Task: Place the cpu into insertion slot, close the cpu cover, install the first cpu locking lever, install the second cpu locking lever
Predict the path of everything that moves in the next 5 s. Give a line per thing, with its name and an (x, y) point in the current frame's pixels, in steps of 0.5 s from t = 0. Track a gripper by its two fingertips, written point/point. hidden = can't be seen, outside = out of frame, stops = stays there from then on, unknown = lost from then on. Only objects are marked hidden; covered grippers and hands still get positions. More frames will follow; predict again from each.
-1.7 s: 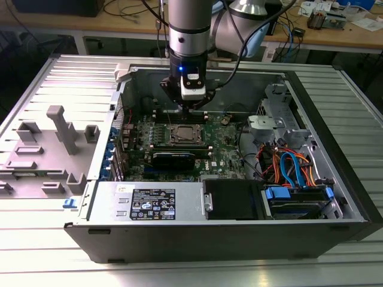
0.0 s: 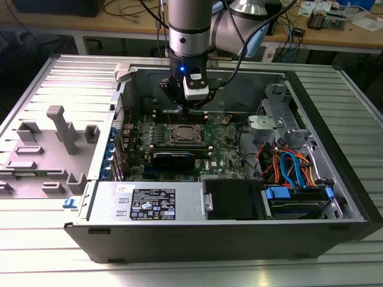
gripper: (186, 117)/(186, 117) (186, 117)/(186, 117) (186, 117)/(186, 117) (186, 117)/(186, 117) (186, 117)/(186, 117) (186, 117)/(186, 117) (186, 117)/(186, 117) (186, 117)/(186, 117) (185, 116)/(185, 116) (182, 116)/(181, 116) (178, 116)/(178, 116)

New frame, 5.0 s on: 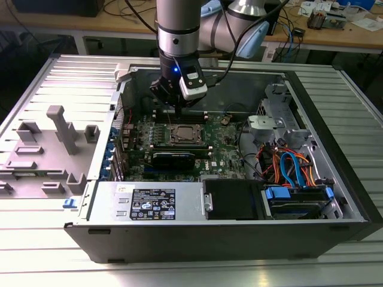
gripper: (178, 116)/(178, 116) (178, 116)/(178, 116) (178, 116)/(178, 116) (178, 116)/(178, 116) (176, 116)/(176, 116) (172, 116)/(172, 116) (169, 116)/(168, 116) (166, 116)/(166, 116) (166, 116)/(166, 116) (163, 116)/(163, 116) (163, 115)/(162, 115)

